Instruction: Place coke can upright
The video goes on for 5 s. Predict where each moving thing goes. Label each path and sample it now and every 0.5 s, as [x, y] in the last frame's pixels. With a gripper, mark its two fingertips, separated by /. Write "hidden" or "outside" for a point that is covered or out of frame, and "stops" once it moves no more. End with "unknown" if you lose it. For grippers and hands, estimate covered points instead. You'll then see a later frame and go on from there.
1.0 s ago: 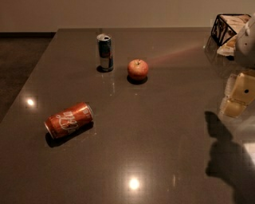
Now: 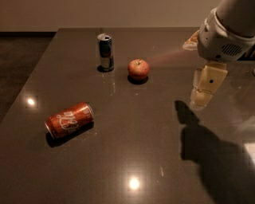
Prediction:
red coke can: [69, 120] [69, 120] [69, 120] [69, 120] [69, 120] [69, 120] [69, 120] [71, 120] [75, 111] [85, 98] [90, 92]
robot gripper: [195, 108]/[184, 47] [167, 114]/[150, 57] [139, 120]/[115, 66] [116, 128]/[88, 77] [103, 138]/[77, 89] [90, 149]/[66, 101] [76, 151]/[57, 110] [70, 143]/[60, 114] [71, 128]/[67, 105] [77, 112]/[75, 91] [80, 101]/[81, 78]

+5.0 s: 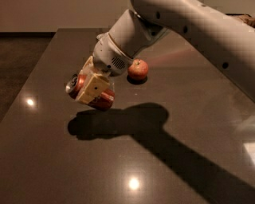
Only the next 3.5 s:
red coke can: [90, 92] [86, 96] [81, 99] [76, 102] [71, 106] [70, 107] [72, 108] [74, 108]
robot gripper: [80, 101]/[81, 78] [73, 102]/[76, 80] [67, 104]/[72, 82] [62, 106]/[68, 84] [57, 109]/[65, 87] [55, 109]/[63, 88] [55, 115]/[67, 85] [55, 122]/[71, 82]

